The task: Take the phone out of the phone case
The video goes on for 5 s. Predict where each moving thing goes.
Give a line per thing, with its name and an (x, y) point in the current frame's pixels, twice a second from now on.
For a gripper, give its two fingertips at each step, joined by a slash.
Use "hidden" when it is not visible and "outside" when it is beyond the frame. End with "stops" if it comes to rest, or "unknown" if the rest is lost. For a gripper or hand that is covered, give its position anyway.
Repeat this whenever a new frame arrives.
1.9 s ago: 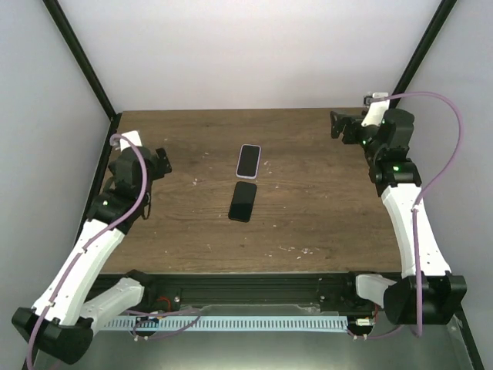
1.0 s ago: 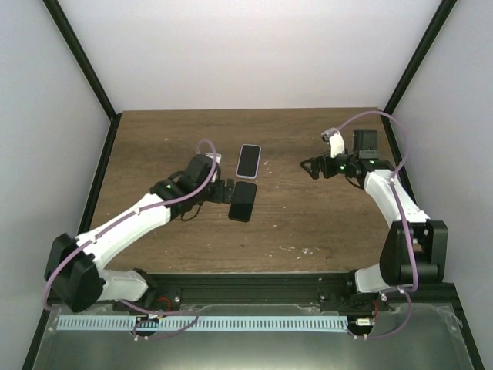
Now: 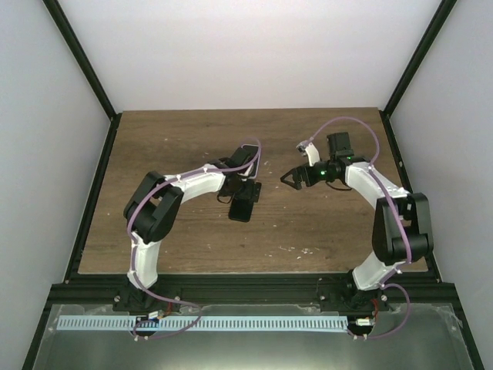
black phone case: (243, 201) (251, 226) (251, 227) (251, 227) (250, 227) (251, 220) (253, 197) (254, 197) (253, 198) (242, 201) (244, 215)
teal phone with black screen: (243, 201) (251, 226) (251, 227) (251, 227) (250, 227) (251, 220) (253, 197) (254, 197) (253, 198) (242, 201) (244, 215)
robot's left gripper: (234, 191)/(258, 196) (254, 203)/(274, 214) (184, 184)/(213, 184) (170, 195)/(198, 192) (176, 206)/(203, 202) (200, 210)/(220, 204) (228, 199)/(242, 194) (244, 190)/(249, 188) (245, 190)/(246, 189) (238, 193)/(239, 194) (239, 204)/(240, 205)
robot's right gripper: (281, 180)/(298, 172) (297, 178)/(313, 166) (272, 222)/(281, 199) (259, 242)/(266, 218) (257, 242)/(263, 222) (258, 223)/(268, 205) (253, 214)/(265, 198) (253, 214)/(264, 198) (252, 216)/(266, 197) (259, 214)/(262, 197) (254, 231)/(253, 226)

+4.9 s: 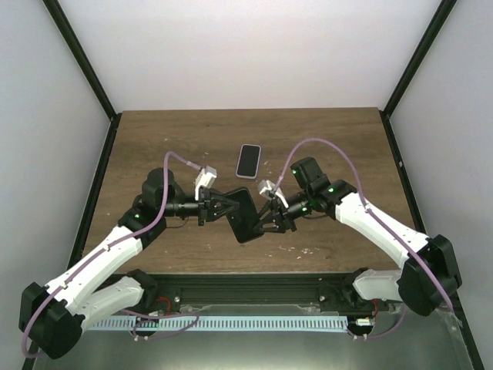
robot's right gripper: (255, 230)/(254, 223) (253, 226)/(253, 224) (253, 224)/(252, 222) (256, 230)/(254, 220) (260, 243)/(256, 230) (255, 235)/(252, 225) (253, 238)/(251, 229) (252, 237)/(250, 231) (251, 237)/(249, 232) (248, 238)/(247, 233) (250, 242)/(248, 237)

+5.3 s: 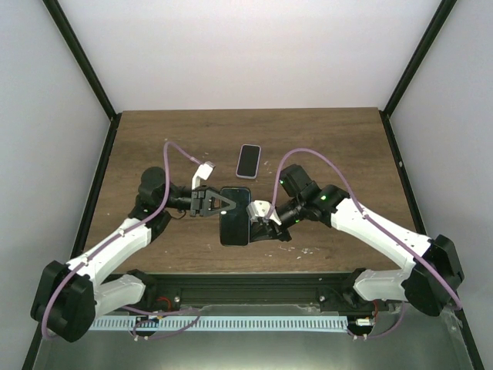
black phone case: (235, 216) (234, 209) (236, 203) (243, 199) (261, 187) (274, 187) (281, 194) (278, 198) (271, 199) stops
teal phone with black screen: (235, 216) (234, 209) (236, 203) (243, 199) (261, 187) (274, 187) (281, 194) (278, 198) (271, 199) stops
robot's left gripper: (237, 206)/(236, 207) (235, 198)/(235, 199) (237, 193)/(237, 194) (241, 194)/(241, 195) (243, 182)/(250, 186) (231, 190)/(246, 195) (253, 206)/(270, 215) (262, 209)/(275, 219) (266, 209)/(274, 218) (266, 204)/(274, 214) (264, 208)/(270, 216)
robot's right gripper: (249, 239)/(247, 234) (249, 226)/(248, 219) (247, 218)/(249, 207) (248, 212)/(249, 206) (261, 196)/(261, 196) (279, 195)/(281, 195) (284, 207)/(285, 207) (278, 210)/(279, 211) (272, 210)/(273, 211) stops

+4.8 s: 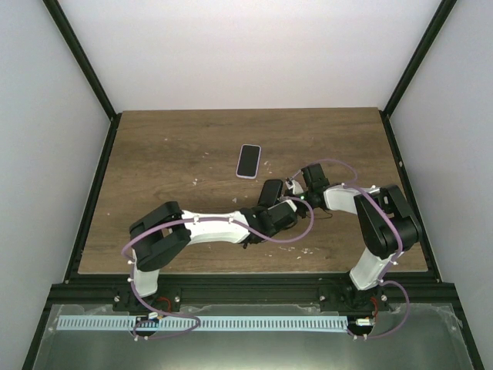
black phone case: (269, 199) (269, 199) (272, 196) (277, 187) (290, 168) (307, 161) (334, 171) (340, 175) stops
teal phone with black screen: (269, 199) (267, 200) (262, 202) (249, 202) (232, 200) (227, 201) (234, 205) (250, 197) (270, 183) (285, 173) (294, 170)
robot's left gripper: (265, 207)/(272, 217) (264, 209)/(268, 214) (263, 209)/(264, 210) (255, 202)/(256, 203) (221, 209)/(223, 209) (216, 214)/(217, 214) (223, 219)/(223, 219) (238, 210)/(239, 211) (269, 189)/(270, 190) (283, 178)/(284, 179) (291, 178)/(292, 178)
robot's right gripper: (272, 211)/(273, 211) (270, 210)/(271, 211) (270, 208)/(271, 208) (265, 200)/(266, 201) (290, 180)/(291, 180) (317, 161)/(318, 160) (350, 181)/(351, 181) (351, 177)/(359, 177) (341, 166)/(353, 163) (338, 168)/(349, 168) (336, 169)/(346, 170)

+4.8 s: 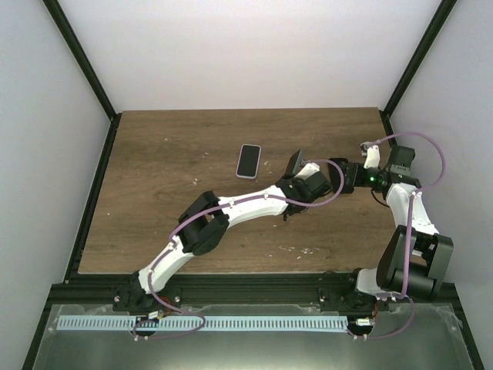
teal phone with black screen: (292, 169) (297, 173) (302, 177) stops
phone in lavender case: (248, 161) (248, 161) (248, 161) hidden (248, 161) hidden hidden (243, 171) (231, 207) (225, 226) (224, 226)
robot's left gripper: (289, 176)/(290, 177) (297, 180)/(299, 181) (294, 177)/(310, 185) (239, 151)/(264, 155) (238, 165)/(260, 169) (234, 167)/(257, 171) (230, 166)/(253, 170) (230, 165)/(251, 169) (214, 206)/(235, 209) (211, 225)/(238, 231) (219, 209)/(243, 214)
robot's right gripper: (336, 169)/(347, 170) (336, 169)/(346, 170) (335, 169)/(346, 170) (334, 168)/(344, 167) (333, 169)/(343, 169) (331, 170)/(341, 171) (331, 171)/(341, 171) (330, 171)/(340, 171) stops

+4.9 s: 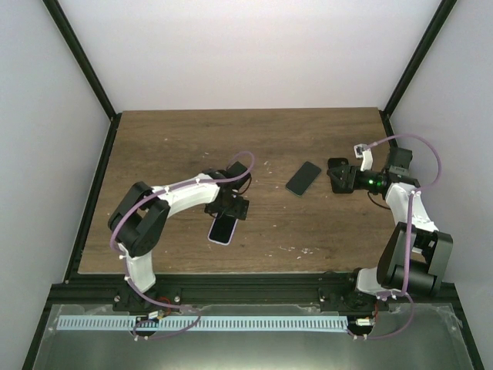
phone in lavender case: (224, 226) (225, 224) (226, 222) (230, 201) (231, 184) (231, 177) (236, 177) (240, 179) (239, 180) (238, 183) (232, 191)
robot's left gripper: (218, 210)/(242, 215) (215, 209)/(240, 215) (218, 212)/(238, 216) (221, 189)/(243, 189) (212, 172)/(230, 163) (216, 171)/(234, 161) (207, 155)/(228, 157) (230, 166)/(237, 175) (238, 169)/(240, 172) (239, 170)/(240, 172) (232, 179)/(232, 180)
robot's right gripper: (327, 172)/(337, 173) (327, 172)/(337, 173) (327, 172)/(337, 173) (293, 175)/(302, 170) (245, 190)/(253, 182) (238, 194)/(239, 193) (249, 196)/(250, 194) (251, 200)/(251, 198) (250, 200)/(250, 198) (251, 199)/(250, 196) (258, 207)/(255, 197)

